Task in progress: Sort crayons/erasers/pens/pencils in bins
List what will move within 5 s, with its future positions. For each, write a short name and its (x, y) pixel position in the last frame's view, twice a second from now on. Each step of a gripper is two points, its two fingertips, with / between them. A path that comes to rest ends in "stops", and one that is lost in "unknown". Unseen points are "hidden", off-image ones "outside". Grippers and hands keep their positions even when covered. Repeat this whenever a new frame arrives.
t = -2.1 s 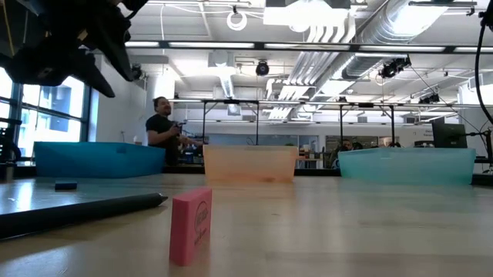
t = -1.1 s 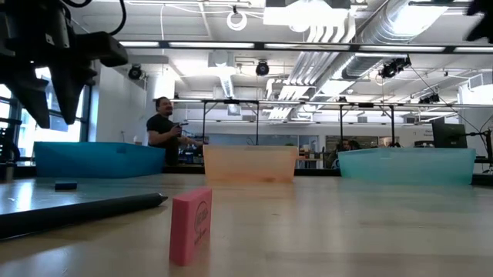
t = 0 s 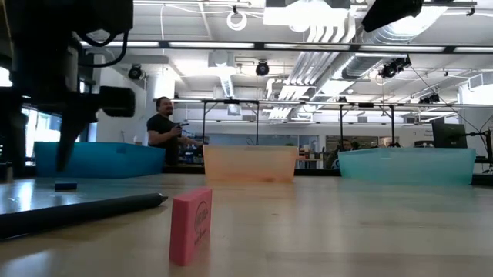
small blue eraser: (66, 186) (65, 185) (61, 187) (83, 176) (144, 148) (204, 119) (261, 58) hidden hidden hidden hidden
robot's left gripper: (20, 174)/(54, 173) (55, 184)/(84, 181) (43, 191)/(73, 189) (43, 197)/(58, 196) (61, 188)/(74, 188) (180, 141)/(191, 135) (279, 59)/(285, 47) (289, 3)/outside outside outside outside
robot's right gripper: (363, 26)/(366, 30) (364, 29)/(366, 34) (365, 29)/(366, 34) (365, 29)/(366, 34) (365, 29)/(366, 34) (362, 23)/(363, 30) outside/(350, 9) outside outside outside outside

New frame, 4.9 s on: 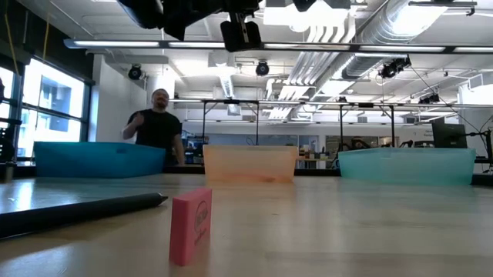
small blue eraser: hidden hidden hidden hidden (364, 92) (374, 112) (387, 139) (392, 151) (392, 153) (393, 153) hidden
robot's left gripper: outside outside outside (294, 10)/outside (294, 19)/outside (290, 32)/(292, 4) (266, 73)/(273, 44) (203, 105)/(217, 75) (119, 115)/(139, 82) (86, 99)/(104, 67) (90, 68)/(113, 51)
robot's right gripper: outside outside outside (332, 26)/(332, 26) (361, 70)/(361, 70) (386, 115)/(386, 116) (395, 139)/(395, 139) (394, 147)/(394, 147) (384, 149)/(390, 151) (386, 149)/(393, 151) (386, 149)/(394, 151)

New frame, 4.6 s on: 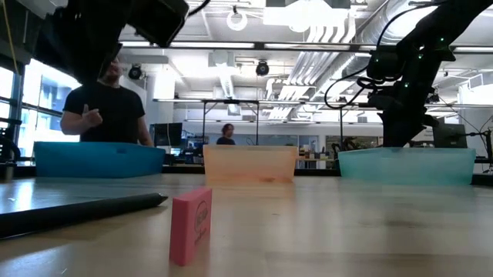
black pen: (71, 214) (71, 214) (71, 214) (71, 214) (71, 214) (71, 214) (69, 210) (86, 203) (132, 190) (177, 177) (236, 146)
robot's left gripper: (89, 87)/(104, 58) (79, 73)/(104, 59) (40, 120)/(72, 110) (32, 132)/(72, 120) outside/(25, 165) outside/(23, 190) outside outside outside (106, 199)/(111, 197) (226, 176)/(232, 174)
robot's right gripper: (386, 149)/(394, 151) (385, 148)/(392, 150) (382, 147)/(389, 149) (376, 145)/(383, 146) (376, 145)/(383, 146) (374, 144)/(380, 145) (372, 143)/(378, 144) (370, 137)/(376, 138) (363, 117)/(368, 118) (363, 107)/(366, 112) (364, 87)/(363, 97)

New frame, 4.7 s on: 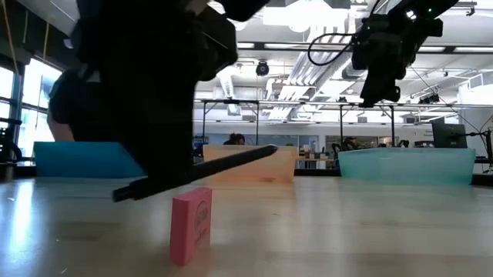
black pen: (196, 172) (263, 128) (330, 84) (386, 42) (385, 27) (379, 26) (376, 24) (377, 23) (407, 43) (462, 52) hidden
robot's left gripper: (165, 188)/(171, 185) (261, 166)/(267, 163) (352, 110)/(356, 106) (386, 52)/(389, 47) (387, 37)/(389, 32) (379, 39)/(381, 34) (376, 34)/(378, 29) (377, 31)/(379, 25) (367, 66)/(376, 45) (349, 82)/(357, 66) (292, 70)/(297, 61)
robot's right gripper: (362, 99)/(364, 107) (371, 83)/(368, 94) (391, 23)/(381, 40) outside/(382, 18) outside/(376, 15) outside/(369, 18) outside/(360, 21) (361, 10)/(361, 14) (372, 31)/(372, 33) (431, 42)/(431, 44) (483, 43)/(483, 45)

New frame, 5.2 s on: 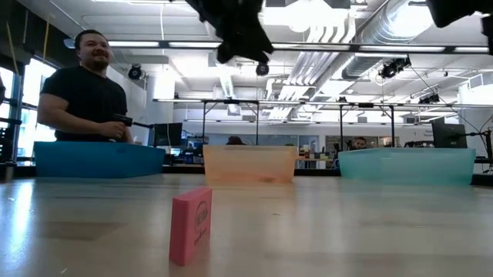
robot's left gripper: (269, 61)/(273, 53) (252, 50)/(256, 42) (224, 70)/(227, 65) (196, 81)/(198, 78) (147, 77)/(149, 73) (105, 63)/(100, 61) (87, 78)/(80, 77) (90, 84)/(86, 78) (105, 91)/(101, 87) (103, 94)/(100, 93) (104, 86)/(101, 83)
robot's right gripper: outside outside outside outside outside outside outside outside outside/(269, 11) (182, 48)/(228, 71) (169, 130)/(218, 150)

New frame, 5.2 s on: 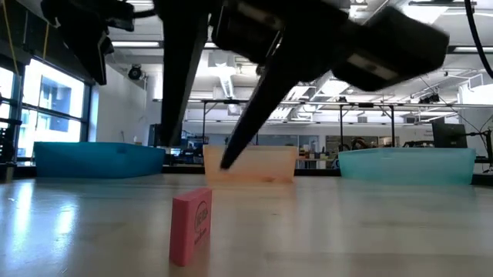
pink eraser: (191, 225) (200, 225) (210, 227) (233, 101) (291, 35) (322, 37) (367, 71) (410, 112) (399, 135) (399, 139) (403, 139)
robot's left gripper: (104, 84)/(101, 82) (102, 85)/(99, 82) (98, 85)/(93, 83) (99, 84)/(93, 82) (105, 82)/(99, 79) (105, 82)/(100, 79) (115, 79)/(111, 76) (135, 71)/(134, 66) (137, 71)/(137, 65) (142, 69)/(143, 64) (144, 67)/(144, 61)
robot's right gripper: (175, 149)/(223, 167) (190, 232)/(235, 244) (208, 239)/(213, 241) (191, 92)/(192, 92) (290, 43)/(291, 43) (302, 34)/(302, 34) (376, 69)/(377, 69) (413, 113)/(413, 113) (391, 137)/(391, 137) (398, 149)/(399, 149) (393, 157)/(401, 157)

